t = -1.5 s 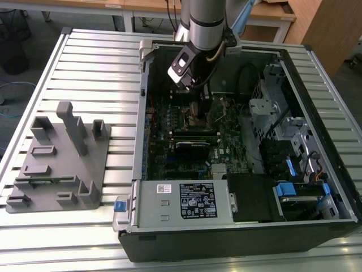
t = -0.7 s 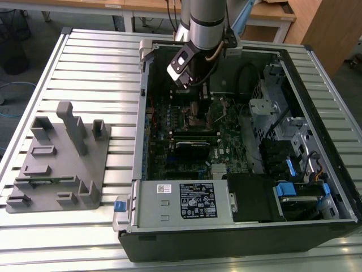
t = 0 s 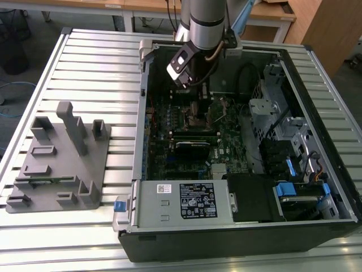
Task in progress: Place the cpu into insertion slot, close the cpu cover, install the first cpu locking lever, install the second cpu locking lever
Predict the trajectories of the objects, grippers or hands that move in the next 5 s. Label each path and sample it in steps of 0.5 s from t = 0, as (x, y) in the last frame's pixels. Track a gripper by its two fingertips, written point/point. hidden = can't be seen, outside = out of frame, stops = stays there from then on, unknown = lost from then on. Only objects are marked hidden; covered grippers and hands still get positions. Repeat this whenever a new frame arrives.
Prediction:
square silver CPU: (198, 108) (198, 108) (198, 108) (199, 108) (199, 109) (199, 111) (198, 113) (198, 114) stops
black robot gripper: (199, 101)/(200, 116) (199, 101)/(200, 115) (199, 101)/(200, 115) (199, 101)/(200, 115) (199, 102)/(201, 116) (199, 104)/(201, 118) (199, 106)/(201, 120) (199, 108)/(200, 122) stops

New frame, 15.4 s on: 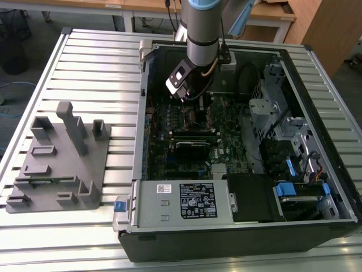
black robot gripper: (198, 110)/(199, 124) (198, 110)/(199, 124) (198, 110)/(199, 124) (198, 110)/(199, 124) (198, 110)/(199, 124) (198, 110)/(199, 125) (198, 109)/(199, 126) (198, 108)/(199, 125) (198, 104)/(199, 122) (199, 102)/(199, 120) (199, 101)/(199, 120)

